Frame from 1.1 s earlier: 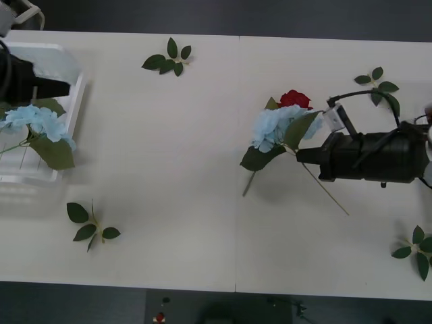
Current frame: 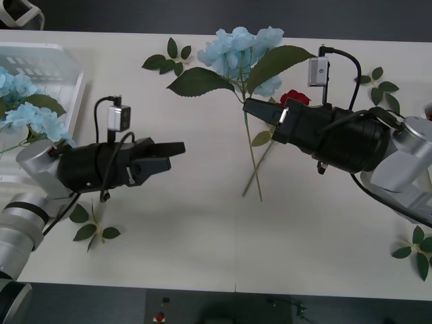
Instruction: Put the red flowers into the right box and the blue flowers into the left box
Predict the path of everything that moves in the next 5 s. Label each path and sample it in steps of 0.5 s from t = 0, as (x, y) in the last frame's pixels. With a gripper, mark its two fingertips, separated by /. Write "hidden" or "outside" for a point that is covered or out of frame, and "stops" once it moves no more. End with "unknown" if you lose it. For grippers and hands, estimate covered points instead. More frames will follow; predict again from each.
blue hydrangea flower: (241, 74) (232, 70) (228, 67) (227, 66) (188, 51) hidden hidden hidden (23, 105) stops
robot's left gripper: (169, 161)/(183, 147) (215, 159)/(227, 146) (260, 147)/(260, 141) (261, 143)/(261, 143) (244, 137)/(244, 137) (109, 78)/(109, 78) outside outside outside (60, 123)/(41, 109) (138, 130)/(127, 105)
robot's right gripper: (244, 102)/(245, 102) (230, 96)/(230, 96) (229, 95)/(229, 95) (229, 95)/(229, 95) (226, 93)/(233, 96) (237, 105)/(252, 105) (290, 116)/(311, 137) (272, 103)/(293, 128) (273, 119)/(300, 134) (276, 114)/(306, 125) (259, 115)/(287, 130)

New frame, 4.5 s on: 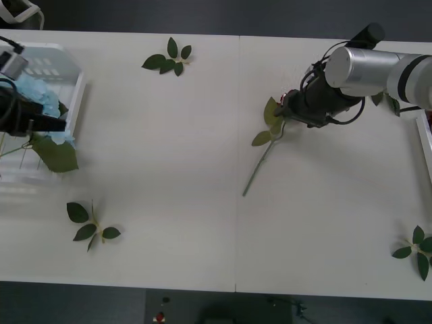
robot's left gripper: (60, 123)/(41, 109) (138, 130)/(127, 105) (137, 149)/(143, 127) (153, 166)/(155, 129) (138, 148)/(133, 113) (124, 136)/(115, 106) (124, 143)/(116, 111) (124, 150)/(117, 116) stops
robot's right gripper: (276, 114)/(306, 125) (259, 115)/(287, 130) (271, 116)/(286, 124) (281, 119)/(281, 119) (296, 103)/(297, 103) outside outside outside (351, 127)/(360, 116) (272, 162)/(273, 142) (263, 158)/(264, 138)

